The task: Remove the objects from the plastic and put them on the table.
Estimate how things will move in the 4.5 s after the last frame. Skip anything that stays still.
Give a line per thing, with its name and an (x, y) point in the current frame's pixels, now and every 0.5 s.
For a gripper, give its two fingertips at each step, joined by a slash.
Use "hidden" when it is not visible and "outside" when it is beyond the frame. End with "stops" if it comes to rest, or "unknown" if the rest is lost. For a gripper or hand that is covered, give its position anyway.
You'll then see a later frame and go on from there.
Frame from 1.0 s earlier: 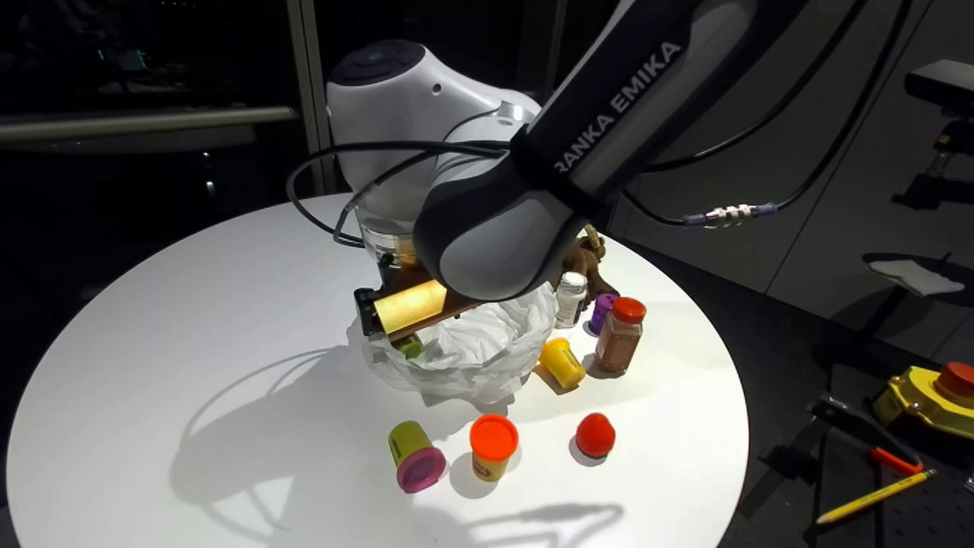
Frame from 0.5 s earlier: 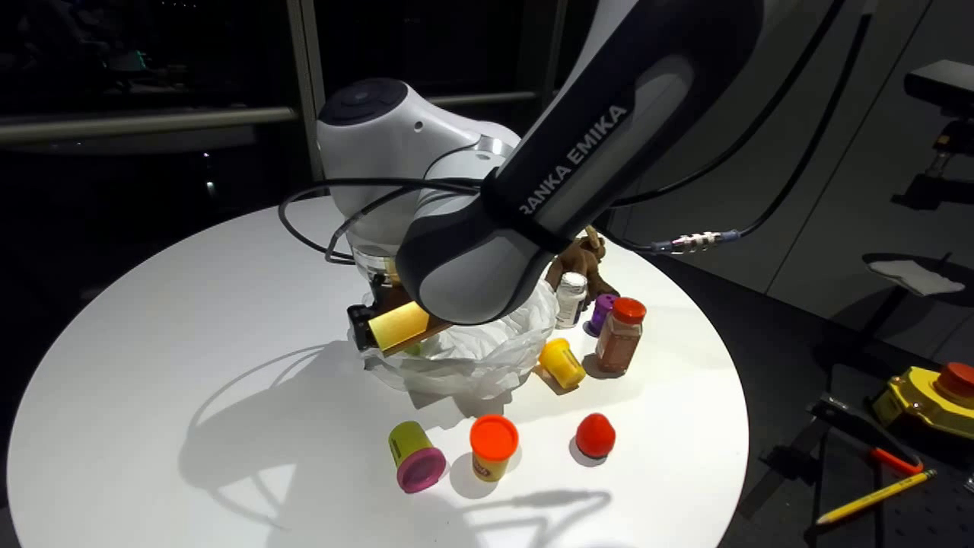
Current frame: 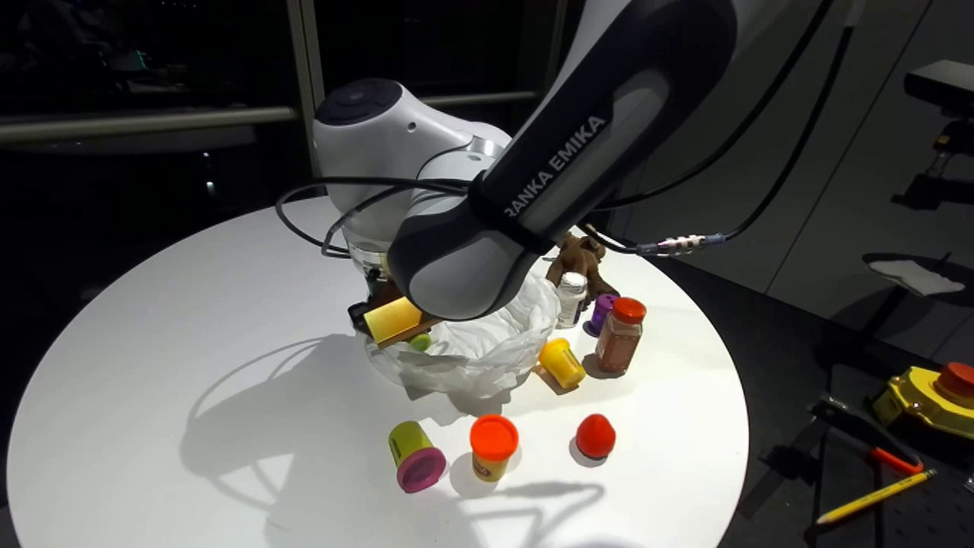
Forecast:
green Play-Doh tub with teal lid: (420, 330) hidden hidden hidden hidden hidden (573, 476) (549, 467) (545, 461) (549, 458)
gripper: (424, 327)/(398, 340) (441, 301)/(416, 312) (447, 303)/(418, 313) (474, 320)/(441, 331) (563, 387)/(530, 401) (594, 447)/(561, 465) (586, 462)/(553, 480) (584, 416)/(514, 442) (614, 317)/(545, 349) (662, 227)/(592, 255)

